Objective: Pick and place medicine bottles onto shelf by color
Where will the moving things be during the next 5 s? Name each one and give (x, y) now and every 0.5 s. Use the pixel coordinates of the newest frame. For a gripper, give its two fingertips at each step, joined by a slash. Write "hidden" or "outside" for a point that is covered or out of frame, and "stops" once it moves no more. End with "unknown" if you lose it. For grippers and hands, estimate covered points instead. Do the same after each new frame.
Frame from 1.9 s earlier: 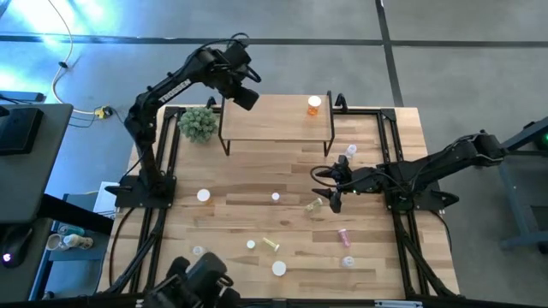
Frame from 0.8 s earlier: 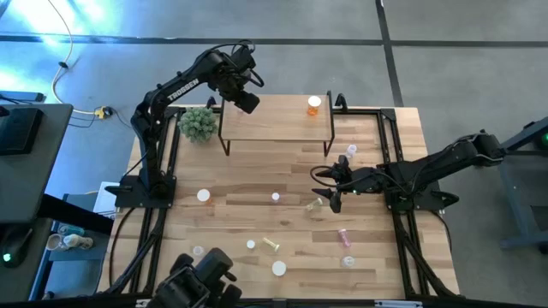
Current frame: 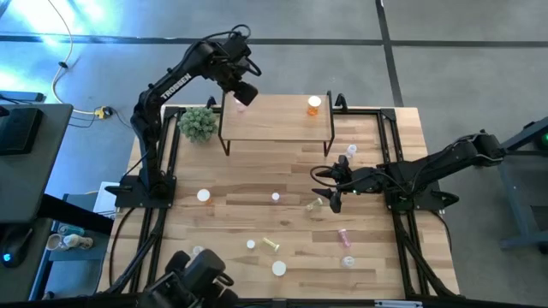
robot's left gripper: (236, 91)/(243, 96) (240, 99)/(246, 106) (250, 115)/(254, 123) (256, 131)/(259, 140) (251, 144)/(254, 154) (242, 165)/(245, 174) (241, 184)/(243, 193) (241, 196)/(243, 206) (242, 201)/(242, 211) stops
robot's right gripper: (312, 189)/(315, 175) (312, 189)/(316, 176) (312, 190)/(317, 178) (309, 190)/(314, 177) (309, 191)/(313, 176) (304, 188)/(307, 172) (305, 191)/(308, 176) (307, 193)/(312, 181) (305, 186)/(315, 187) (306, 211)/(320, 214) (305, 209)/(319, 214)

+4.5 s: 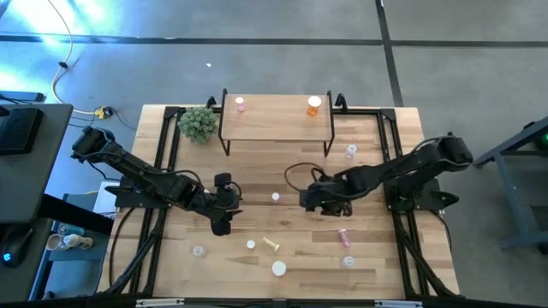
yellow bottle with white cap: hidden hidden (314, 205) (314, 205) (314, 205) (314, 205) hidden hidden hidden (279, 191) (277, 204)
robot's left gripper: (242, 200)/(242, 210) (245, 200)/(245, 210) (245, 200)/(245, 210) (245, 200)/(245, 210) (245, 200)/(244, 210) (244, 205)/(243, 215) (244, 206)/(243, 216) (244, 206)/(243, 216) (243, 210)/(242, 220) (248, 211)/(246, 221) (256, 210)/(254, 221)
robot's right gripper: (306, 211)/(320, 214) (305, 209)/(319, 214) (309, 203)/(323, 208) (309, 201)/(322, 206) (311, 203)/(324, 207) (313, 206)/(325, 208) (315, 207)/(323, 207) (307, 206)/(312, 204) (291, 200)/(296, 198) (277, 196)/(280, 191) (272, 214)/(273, 207)

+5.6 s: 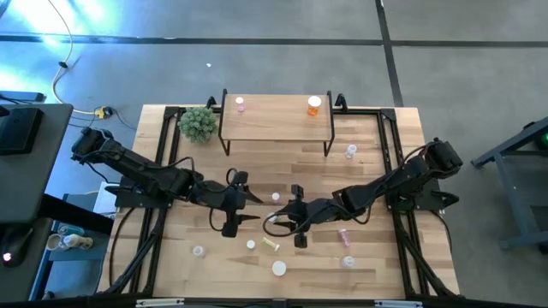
yellow bottle with white cap: (274, 219) (273, 216) (272, 214) (271, 213) (271, 213) (270, 201) (265, 169) (261, 131) (262, 101) (265, 101) hidden
robot's left gripper: (263, 204)/(261, 217) (269, 203)/(267, 217) (272, 206)/(269, 220) (273, 206)/(271, 218) (273, 208)/(271, 216) (273, 208)/(271, 216) (271, 188)/(270, 195) (263, 115)/(265, 122) (263, 96)/(266, 101) stops
robot's right gripper: (274, 223)/(273, 216) (272, 221)/(272, 213) (270, 216)/(270, 209) (268, 214)/(269, 207) (268, 214)/(269, 207) (268, 215)/(269, 205) (277, 212)/(279, 196) (286, 208)/(288, 191) stops

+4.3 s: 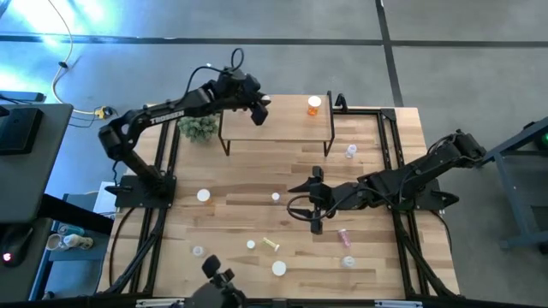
robot's left gripper: (266, 97)/(269, 101) (261, 98)/(265, 102) (261, 100)/(265, 104) (261, 100)/(265, 104) (260, 99)/(266, 104) (251, 91)/(257, 98) (240, 123)/(244, 130) (244, 152)/(246, 161) (244, 180)/(245, 190) (246, 193)/(246, 204) (246, 195)/(245, 205)
robot's right gripper: (287, 209)/(289, 192) (287, 209)/(289, 192) (287, 209)/(289, 192) (287, 209)/(289, 192) (287, 209)/(289, 192) (287, 209)/(289, 192) (291, 212)/(293, 197) (302, 217)/(305, 202) (314, 213)/(321, 201) (329, 175)/(341, 168) (351, 141)/(365, 139)

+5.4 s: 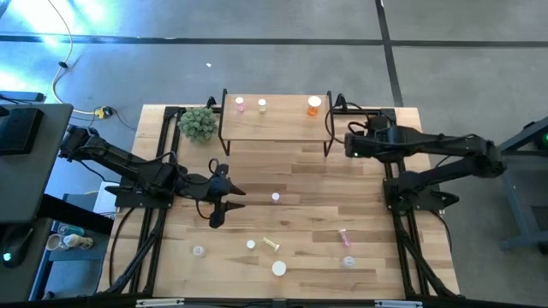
robot's right gripper: (361, 133)/(372, 133) (368, 138)/(378, 138) (369, 138)/(379, 138) (363, 150)/(372, 150) (349, 152)/(360, 151) (347, 148)/(359, 148) (348, 149)/(360, 149) (346, 147)/(358, 146) stops

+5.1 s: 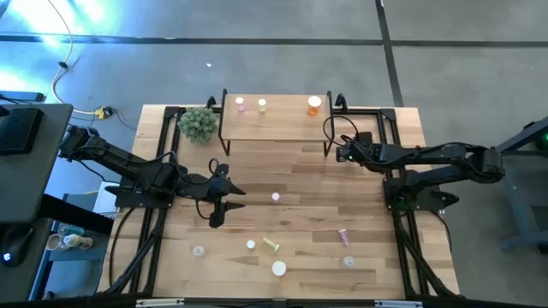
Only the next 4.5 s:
robot's right gripper: (349, 147)/(355, 147) (349, 147)/(355, 147) (350, 140)/(356, 140) (354, 117)/(360, 117) (338, 94)/(344, 94) (308, 86)/(315, 85) (289, 96)/(295, 94) (286, 104)/(291, 102) stops

